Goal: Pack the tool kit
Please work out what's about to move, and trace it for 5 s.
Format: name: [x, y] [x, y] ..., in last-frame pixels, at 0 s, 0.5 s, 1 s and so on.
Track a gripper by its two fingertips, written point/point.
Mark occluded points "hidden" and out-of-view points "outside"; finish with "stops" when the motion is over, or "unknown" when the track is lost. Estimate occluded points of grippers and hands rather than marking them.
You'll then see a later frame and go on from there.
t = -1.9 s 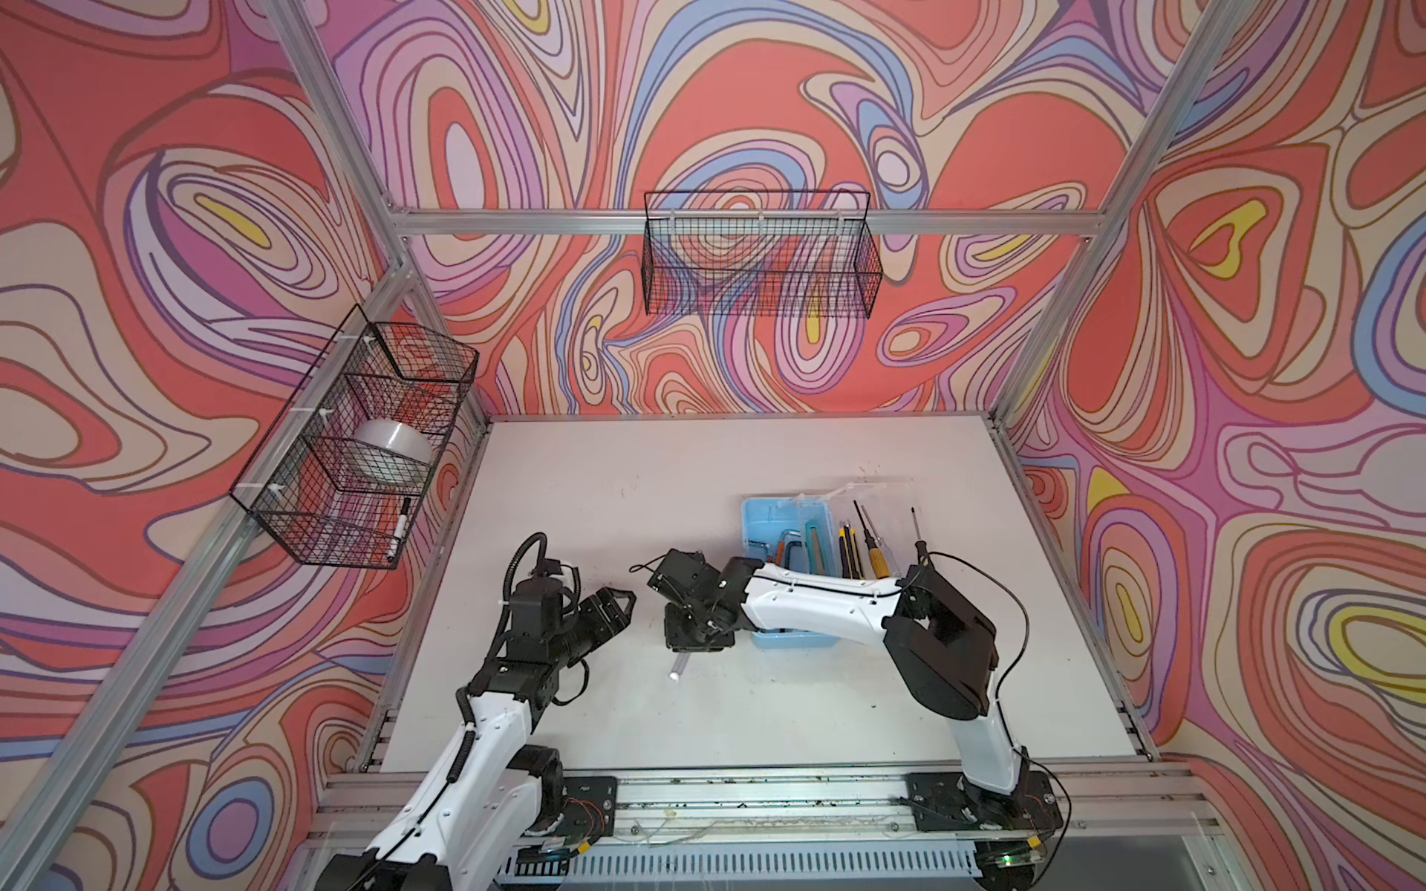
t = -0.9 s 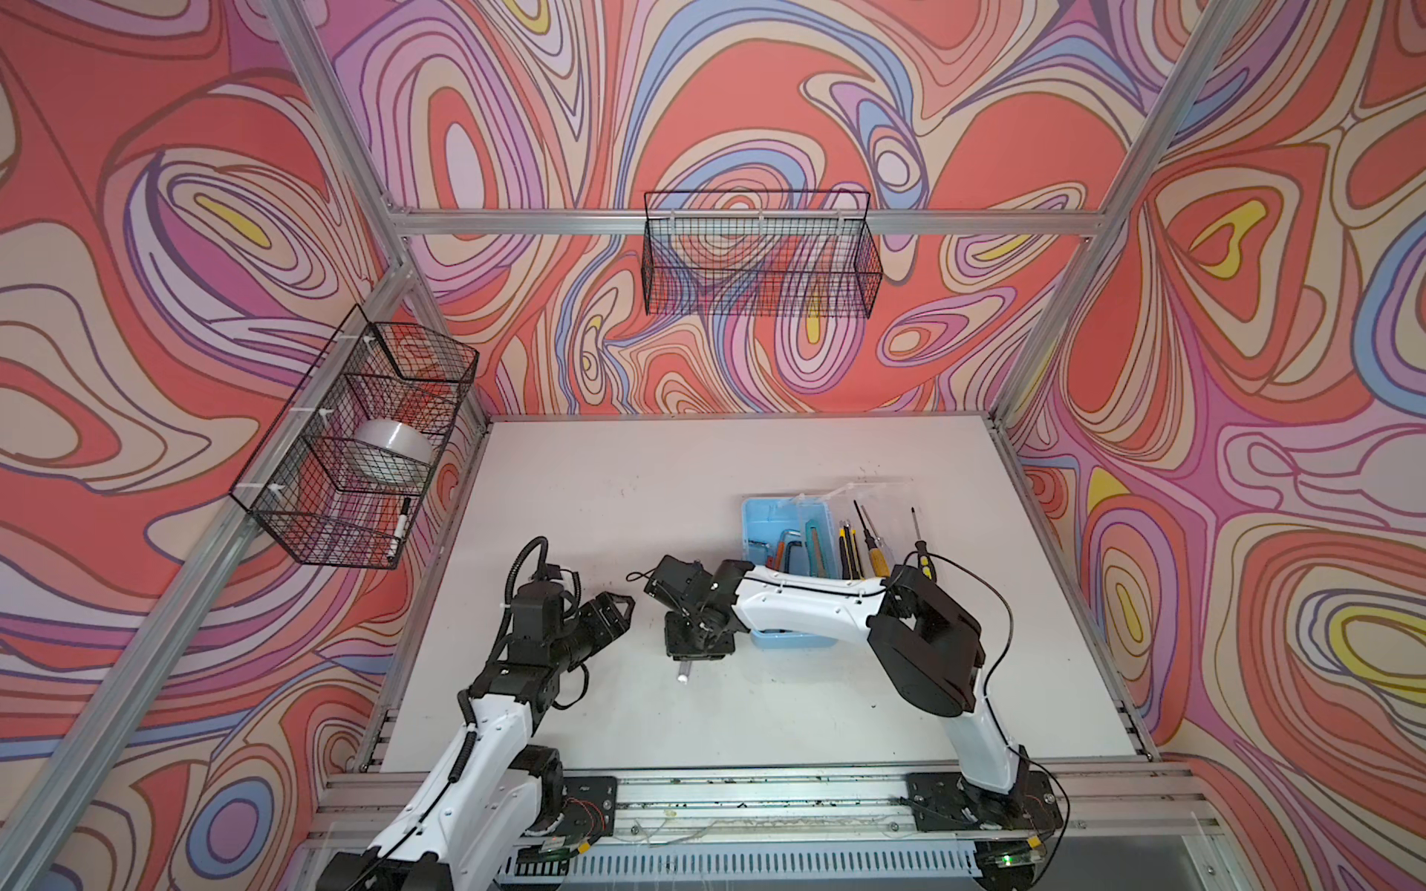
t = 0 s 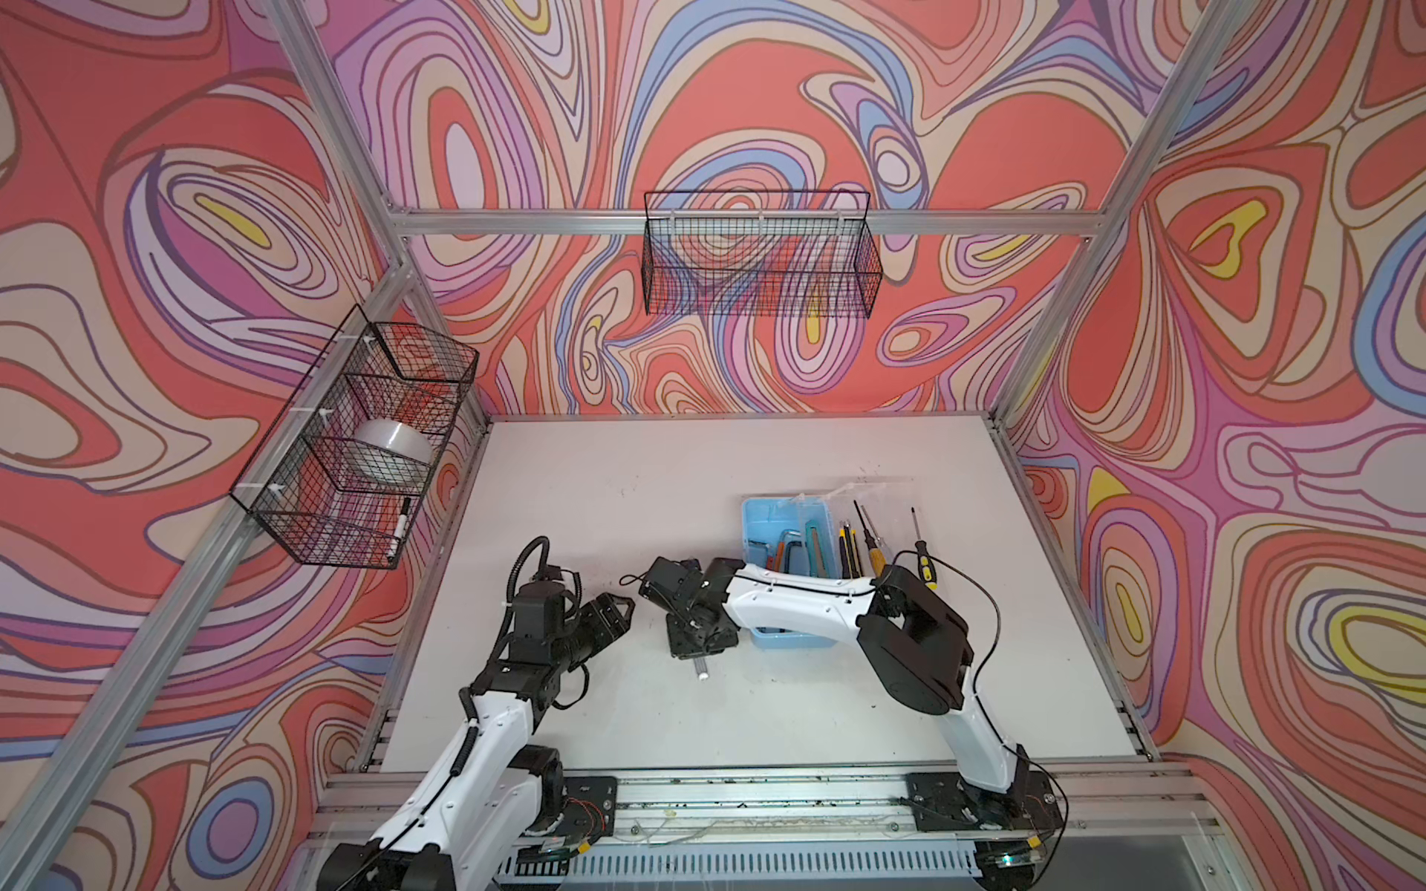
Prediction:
blue toolbox with clear lid: [838, 566] [838, 566] [838, 566] [838, 566] [838, 566] [838, 566] [838, 566] [838, 566] [829, 563] [807, 556] [793, 552]
small clear screwdriver: [697, 657] [707, 641] [798, 606] [906, 572] [911, 579] [909, 579] [907, 578] [906, 577] [895, 573] [872, 564] [858, 559]
robot's left gripper: [603, 625]/[631, 604] [603, 628]/[631, 607] [602, 625]/[630, 604] [605, 617]/[633, 596] [625, 603]/[654, 586] [641, 570]/[670, 554] [677, 528]/[709, 517] [725, 506]/[759, 503] [738, 512]/[750, 512] [718, 507]/[720, 507] [698, 511]/[704, 510]
robot's right gripper: [692, 646]/[699, 645] [694, 640]/[701, 639] [766, 541]/[773, 541] [915, 542]/[923, 543] [916, 554]/[924, 555] [901, 551]/[923, 553] [949, 549]/[969, 557] [943, 586]/[962, 596] [937, 583]/[955, 592] [927, 590]/[944, 598] [903, 599]/[923, 610]

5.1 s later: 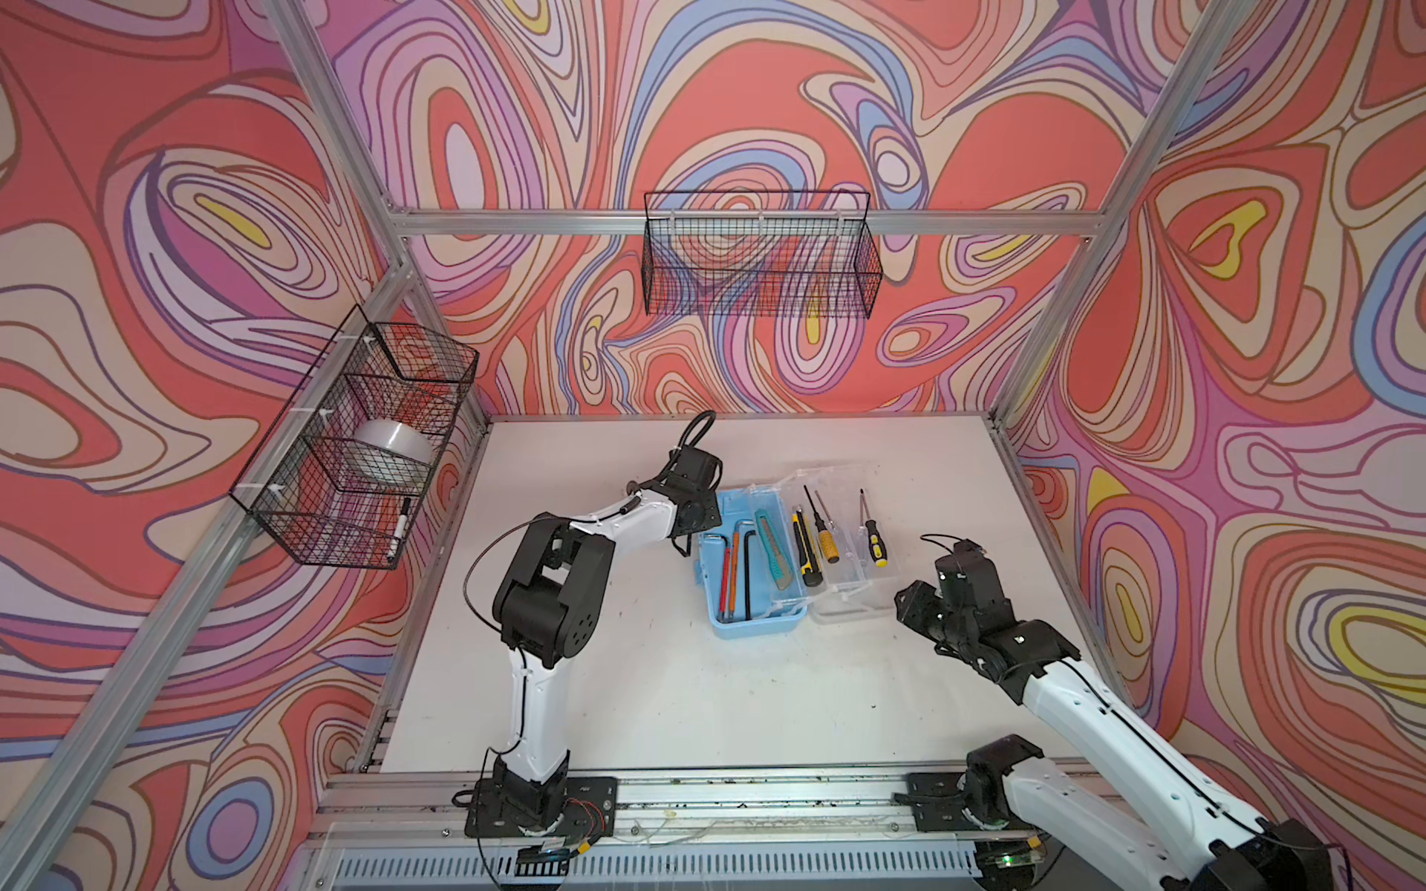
blue toolbox with clear lid: [793, 552] [793, 552] [793, 552] [791, 550] [793, 550] [783, 551] [763, 552] [763, 550] [776, 556] [775, 563] [771, 570]
robot's right gripper: [898, 596]/[917, 606] [892, 596]/[907, 604] [891, 592]/[900, 597] [888, 599]/[890, 599] [898, 585]/[900, 586] [896, 562]/[898, 563] [839, 539]/[842, 539] [750, 553]/[766, 549] [755, 543]/[776, 535] [876, 510]/[900, 514] [841, 514]/[858, 516]

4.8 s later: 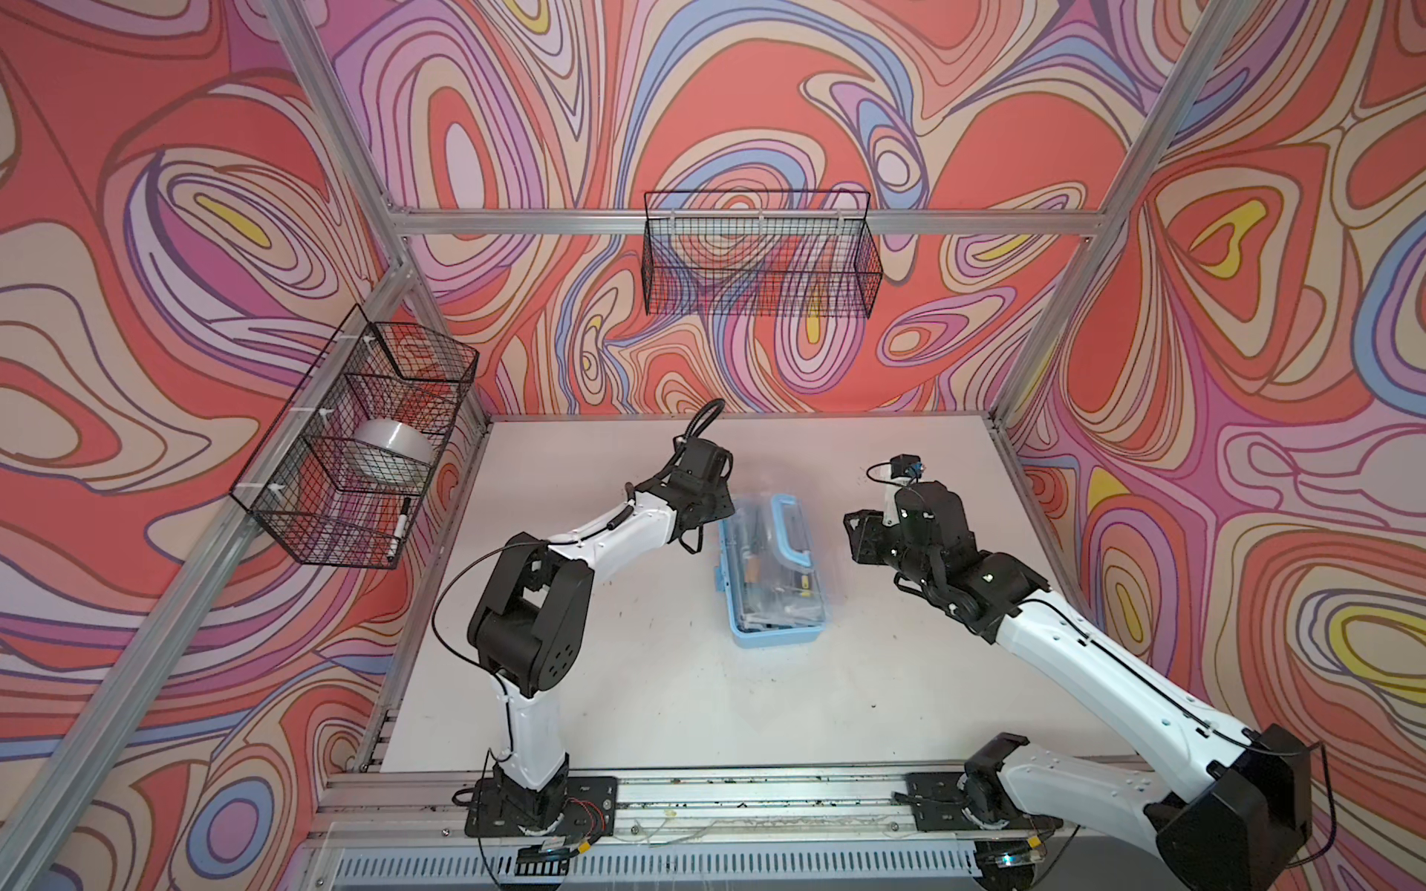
robot's left gripper: [705, 503]/[724, 498] [638, 511]/[689, 497] [637, 562]/[686, 551] [661, 580]/[709, 582] [675, 612]/[718, 618] [688, 614]/[730, 623] [687, 596]/[731, 605] [689, 583]/[732, 590] [683, 581]/[728, 586] [673, 579]/[717, 582] [664, 572]/[708, 573]
robot's right gripper: [846, 518]/[864, 520] [814, 523]/[842, 520] [759, 519]/[808, 506] [772, 532]/[812, 529] stops

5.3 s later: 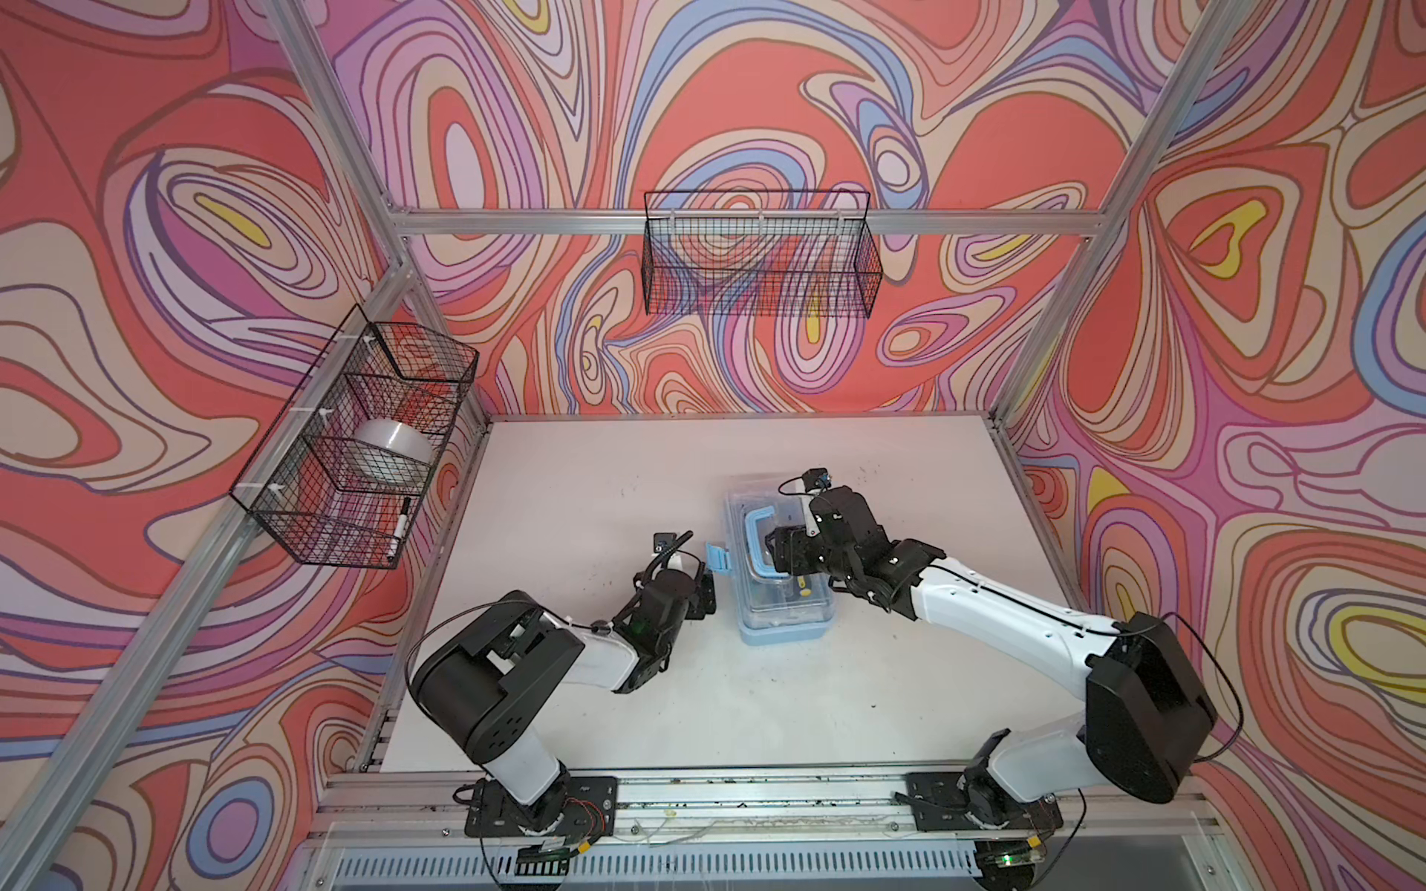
robot's left gripper: [666, 569]/[710, 569] [676, 562]/[718, 562] [684, 562]/[720, 561] [689, 564]/[722, 560] [693, 556]/[725, 551] [704, 553]/[728, 550] [689, 586]/[719, 584] [703, 596]/[733, 597] [698, 587]/[729, 585] [691, 580]/[724, 578] [689, 566]/[723, 565]

